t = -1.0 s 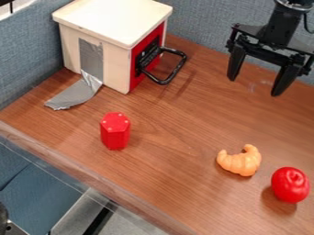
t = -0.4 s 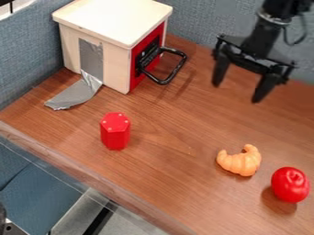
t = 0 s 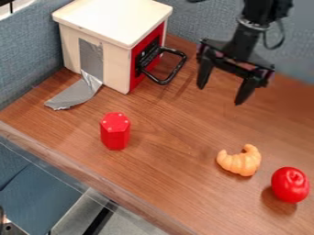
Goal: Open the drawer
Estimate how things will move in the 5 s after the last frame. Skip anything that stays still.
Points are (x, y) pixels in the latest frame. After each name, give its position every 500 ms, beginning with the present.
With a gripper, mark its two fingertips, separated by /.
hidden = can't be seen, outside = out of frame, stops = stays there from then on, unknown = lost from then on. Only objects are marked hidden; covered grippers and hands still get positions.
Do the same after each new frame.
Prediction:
wooden drawer with red front: (126, 50) (126, 50) (126, 50) (126, 50) (126, 50) (126, 50) (126, 50) (128, 51) (131, 52) (143, 56) (154, 61)
black robot gripper: (200, 88)/(237, 104) (190, 81)/(220, 102) (187, 70)/(214, 92) (173, 63)/(199, 83) (164, 68)/(190, 87) (160, 75)/(185, 93) (162, 81)/(176, 91) (166, 84)/(174, 90) (170, 86)/(177, 93) (184, 93)/(191, 99) (198, 99)/(205, 105)

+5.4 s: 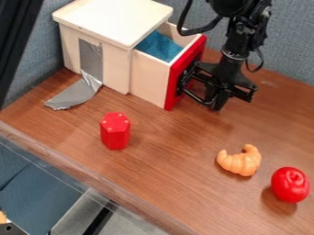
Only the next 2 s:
wooden drawer with red front: (163, 64) (169, 65) (173, 66) (176, 68) (181, 71)
black robot gripper: (209, 105)/(216, 110) (216, 102)/(225, 106) (222, 100)/(233, 104) (226, 104)/(237, 108) (229, 112)/(240, 116)

